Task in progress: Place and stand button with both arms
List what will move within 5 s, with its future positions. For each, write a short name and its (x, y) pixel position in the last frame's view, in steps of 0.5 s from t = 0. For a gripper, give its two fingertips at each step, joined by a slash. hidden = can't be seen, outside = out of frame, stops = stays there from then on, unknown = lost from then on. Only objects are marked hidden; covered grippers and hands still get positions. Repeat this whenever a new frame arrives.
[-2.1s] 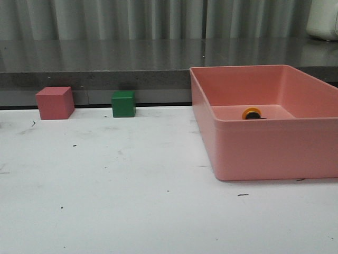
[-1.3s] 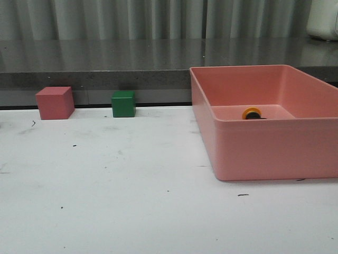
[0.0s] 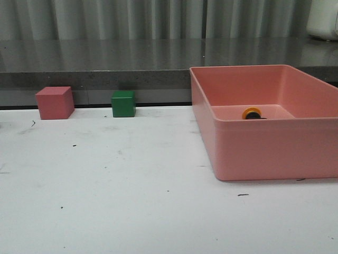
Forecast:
yellow-capped push button switch: (256, 124) (256, 124) (256, 124) (256, 124) (256, 124) (256, 124) (257, 118) (262, 91) (213, 60) (120, 94) (100, 146)
robot's right gripper: outside outside outside (306, 38)/outside (251, 95)/(286, 94) (246, 117)/(278, 118) (249, 130)/(269, 131) (255, 108)/(276, 108) (204, 58)/(228, 58) (97, 100)/(127, 97) (84, 157)/(111, 153)

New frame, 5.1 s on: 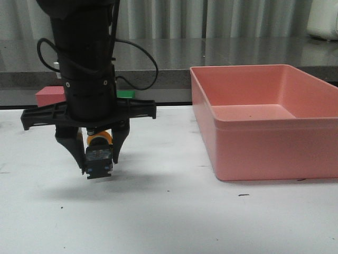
yellow-capped push button switch: (99, 155) (99, 159) (98, 164) stops
robot's left gripper: outside outside outside outside outside outside outside outside outside (52, 104)/(92, 103) (78, 133)/(117, 131)
robot's right gripper: (86, 162)/(113, 160) (84, 172)/(111, 171) (82, 145)/(117, 142) outside outside outside outside stops

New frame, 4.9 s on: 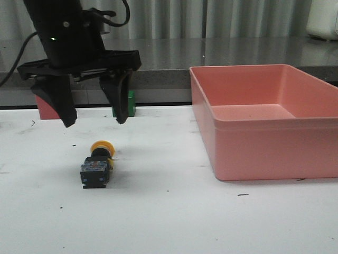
yellow-capped push button switch: (98, 165) (98, 165) (98, 165) (95, 160) (85, 148) (38, 115) hidden hidden hidden (0, 123) (3, 131)
robot's left gripper: (78, 126)/(117, 124) (85, 149)/(123, 148) (85, 168)/(122, 168) (91, 171)/(112, 172) (84, 159)/(102, 161) (47, 108)/(67, 109) outside outside outside outside/(10, 113) (14, 123)/(33, 121)

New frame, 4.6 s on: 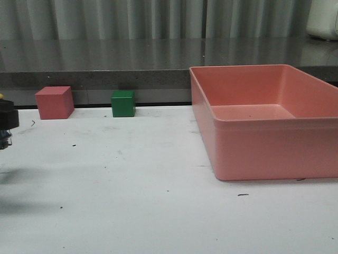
yellow-capped push button switch: (0, 123) (3, 133) (7, 143) (9, 152) (8, 153) stops
robot's left gripper: outside/(15, 121) (18, 127)/(36, 125) (16, 143)/(35, 141) (10, 153)/(29, 152) (8, 156)/(40, 155) outside/(17, 137) outside outside outside outside outside

